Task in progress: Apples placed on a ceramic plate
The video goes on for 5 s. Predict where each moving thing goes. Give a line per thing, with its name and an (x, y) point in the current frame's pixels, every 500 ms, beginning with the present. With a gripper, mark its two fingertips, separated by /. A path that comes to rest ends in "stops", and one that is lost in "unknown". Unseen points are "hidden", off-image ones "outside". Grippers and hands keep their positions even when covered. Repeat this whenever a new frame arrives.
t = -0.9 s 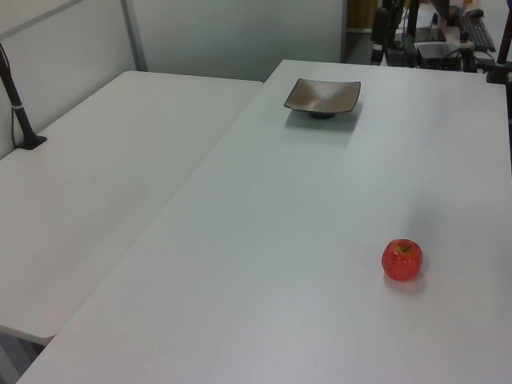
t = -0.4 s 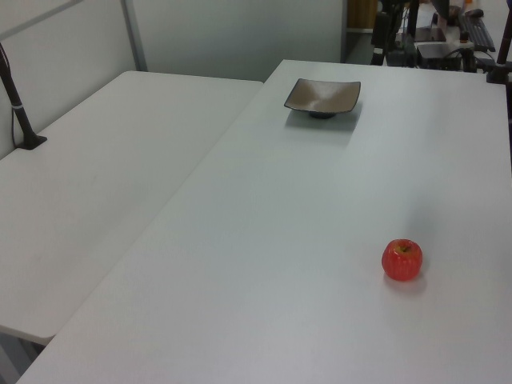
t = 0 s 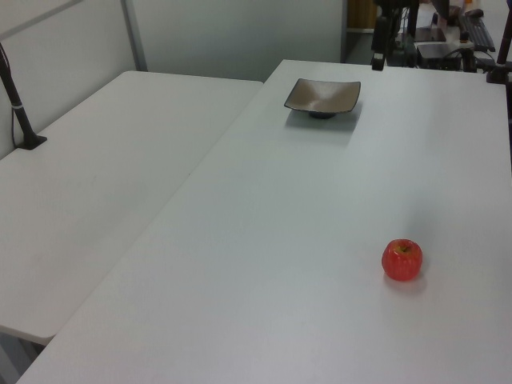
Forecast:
red apple: (402, 260) (402, 260) (402, 260) (402, 260) (402, 260) (402, 261) (402, 261) (396, 254) (377, 219) (359, 146) (357, 76)
gripper: (386, 56)/(377, 70) (398, 78)/(396, 96) (412, 139)/(417, 162) (411, 203)/(419, 231) (403, 227)/(409, 255) (404, 243)/(412, 272) (405, 251)/(414, 280) (399, 253)/(406, 276) (380, 225)/(384, 247) (366, 146)/(362, 163) (360, 73)/(356, 84)

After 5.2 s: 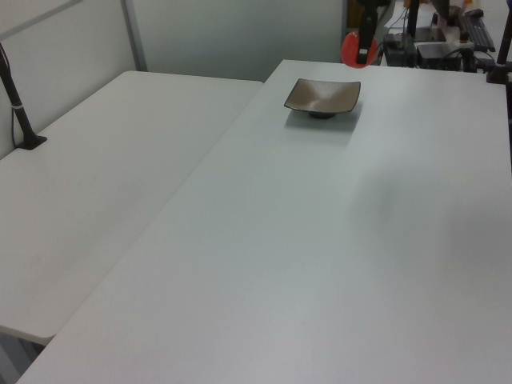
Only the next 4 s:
red apple: (359, 50) (340, 55) (329, 75) (325, 91) (327, 95) stops
gripper: (362, 55)/(361, 64) (342, 57)/(340, 67) (332, 76)/(330, 88) (330, 90)/(327, 103) (333, 93)/(329, 106) (332, 90)/(327, 106) (331, 81)/(325, 97) (341, 33)/(332, 47) (392, 10)/(377, 17)

